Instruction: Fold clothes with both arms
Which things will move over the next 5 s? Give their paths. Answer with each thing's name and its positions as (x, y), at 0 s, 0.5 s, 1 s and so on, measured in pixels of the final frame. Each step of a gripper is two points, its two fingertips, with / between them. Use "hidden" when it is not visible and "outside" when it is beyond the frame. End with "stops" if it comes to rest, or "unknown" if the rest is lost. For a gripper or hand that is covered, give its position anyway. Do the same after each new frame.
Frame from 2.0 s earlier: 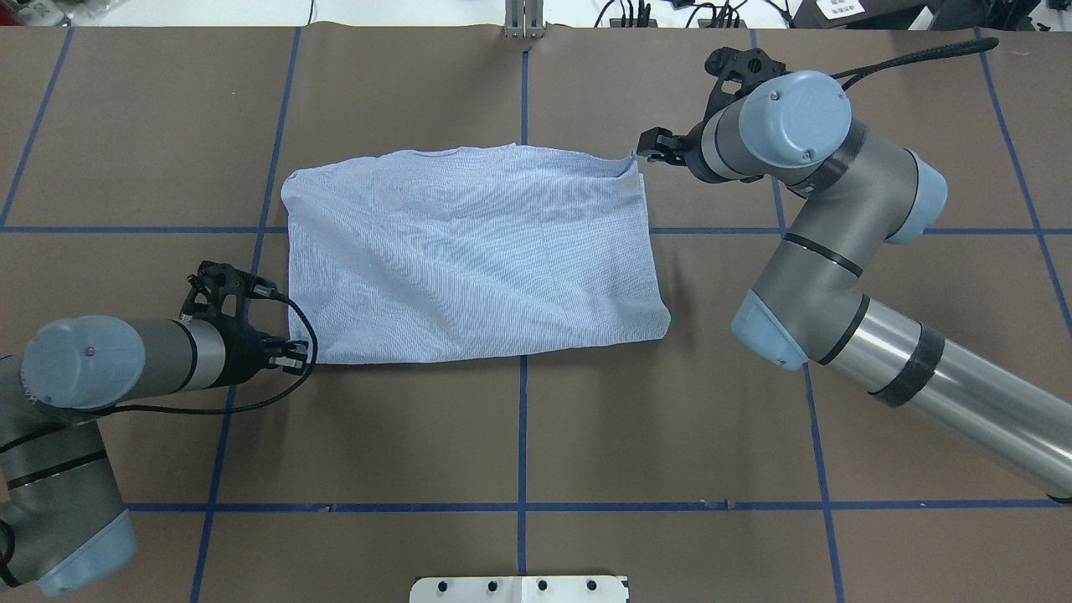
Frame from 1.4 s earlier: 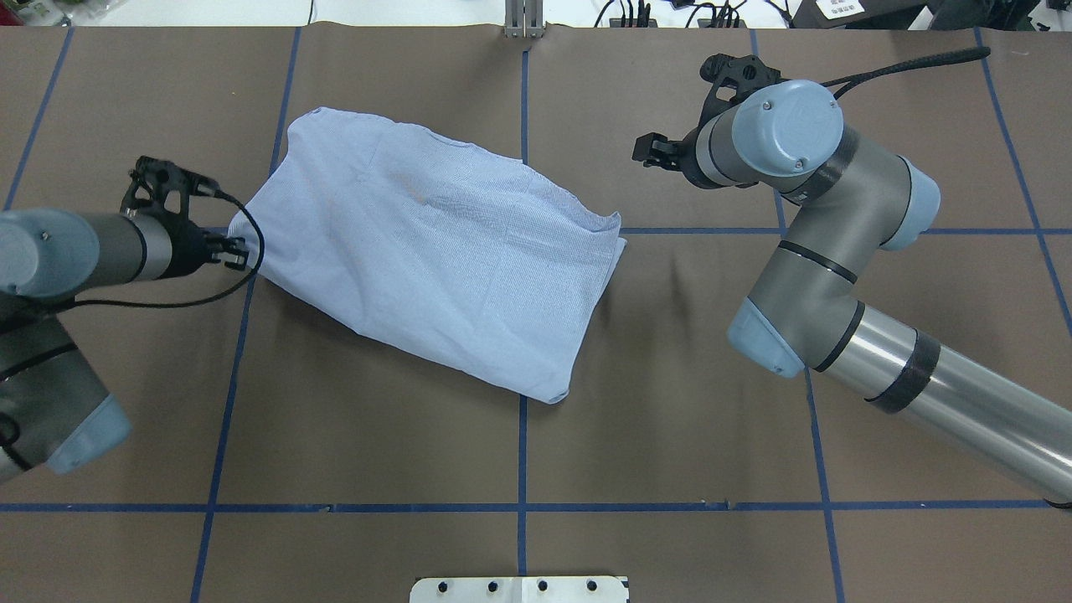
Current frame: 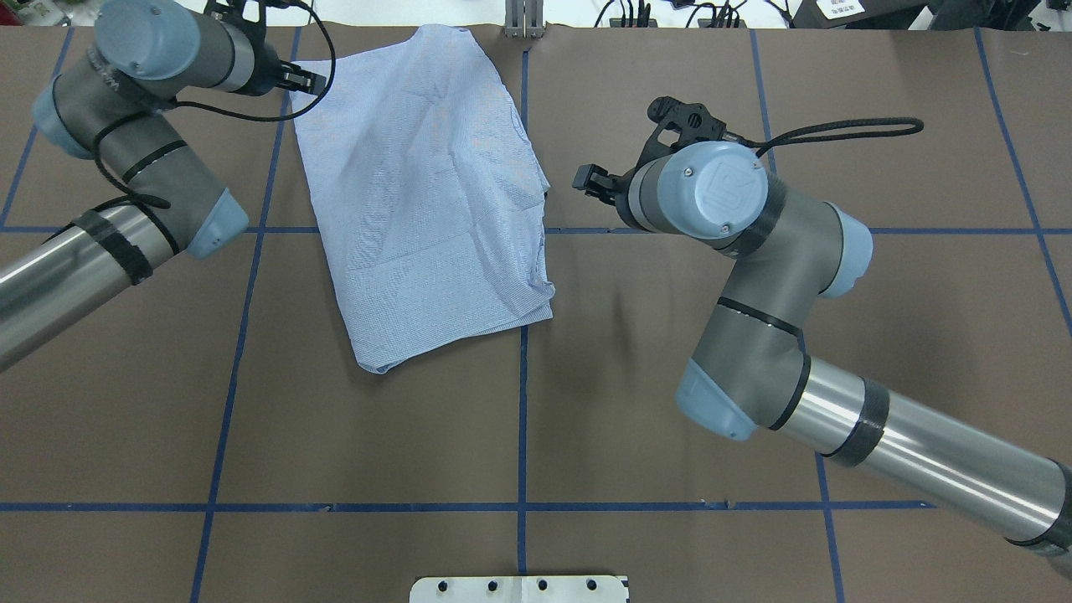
robot's left gripper: (285, 75)/(319, 86) (247, 87)/(302, 106) (245, 90)/(301, 108) (245, 91)/(300, 109) (245, 91)/(300, 109) (244, 91)/(300, 109) (245, 91)/(300, 109) (246, 90)/(302, 109) (233, 129)/(289, 141) (317, 262)/(368, 252) (368, 331)/(405, 314)
robot's right gripper: (588, 192)/(645, 218) (528, 251)/(579, 290) (499, 284)/(542, 323) (505, 290)/(543, 324) (510, 290)/(544, 322) (515, 291)/(539, 314) (525, 300)/(527, 301) (515, 289)/(516, 290) (537, 287)/(538, 289) (545, 285)/(546, 287) (545, 283)/(547, 285)

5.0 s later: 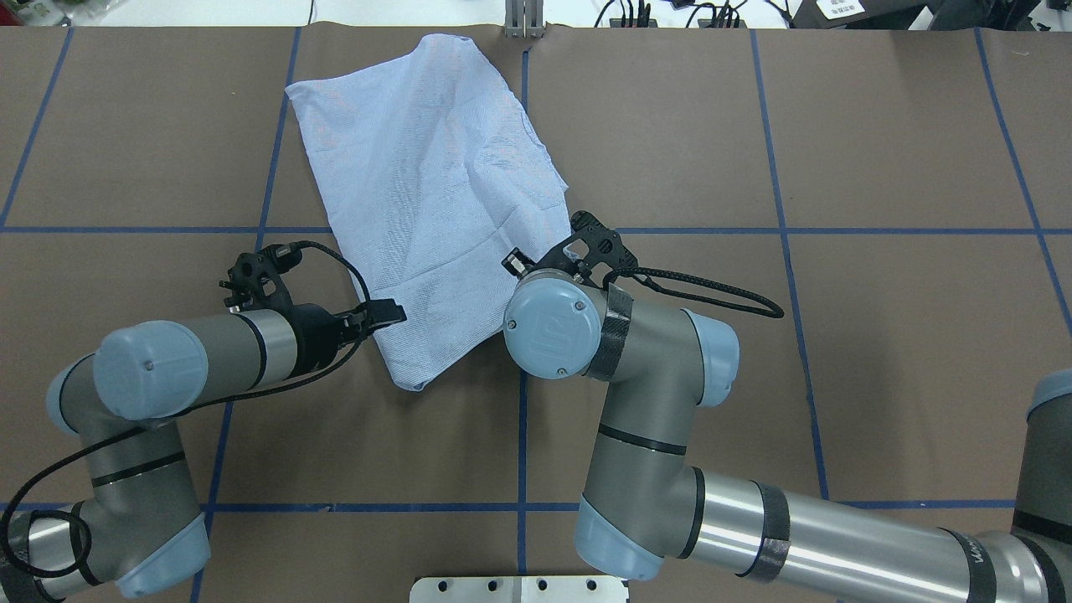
light blue striped shirt: (434, 206) (434, 206) (434, 206) (437, 208) (464, 230) (515, 289) (521, 314) (519, 302) (516, 293) (512, 286) (509, 278)
robot's left gripper: (368, 329)/(405, 313) (380, 363)/(417, 347) (385, 369)/(418, 355) (408, 362)/(409, 362) (425, 360)/(425, 359) (412, 372)/(413, 371) (389, 400)/(390, 400) (414, 350)/(415, 349) (428, 255)/(429, 254) (421, 211)/(422, 211) (425, 205)/(426, 205)
robot's right gripper: (545, 283)/(547, 285) (545, 284)/(547, 285) (546, 284)/(548, 285) (548, 284)/(549, 286) (575, 306)/(577, 308) (598, 379)/(600, 381) (627, 379)/(630, 381) (611, 321)/(614, 323) (592, 257)/(594, 259) (565, 227)/(567, 228) (562, 222)/(564, 223)

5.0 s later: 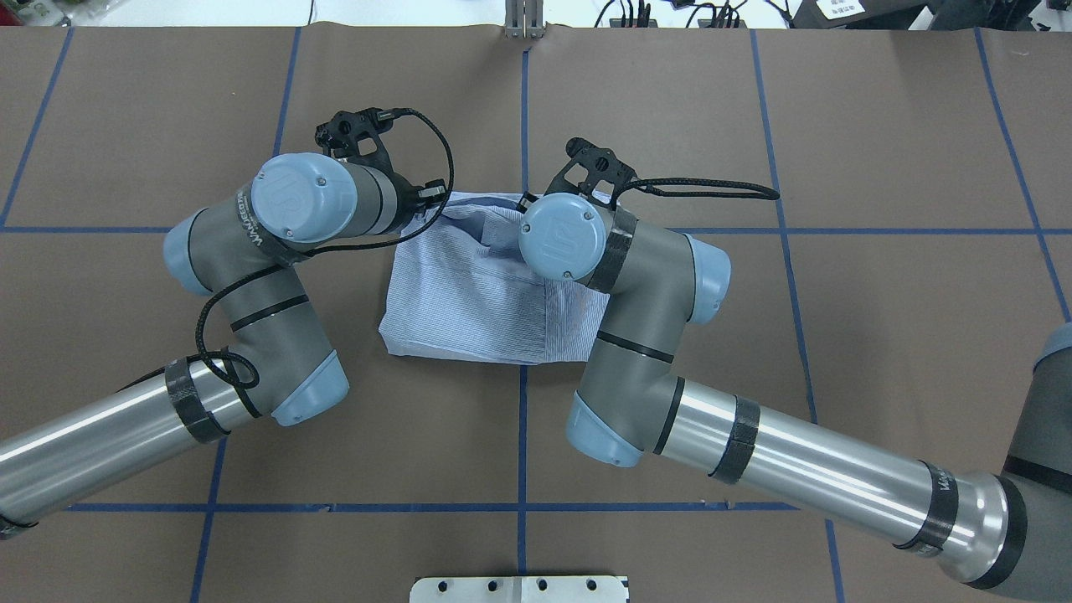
robot's left gripper: (425, 205)/(426, 205) (419, 206)/(421, 206) (378, 187)/(424, 185) (325, 168)/(381, 174) (310, 172)/(367, 179) (298, 177)/(355, 184) (295, 188)/(352, 196) (216, 164)/(280, 188) outside/(57, 130) outside outside
robot's right gripper: (563, 222)/(564, 224) (562, 215)/(566, 217) (530, 194)/(580, 215) (492, 234)/(549, 250) (510, 202)/(566, 215) (533, 171)/(588, 183) (553, 138)/(614, 149) (755, 132)/(835, 125) outside outside outside

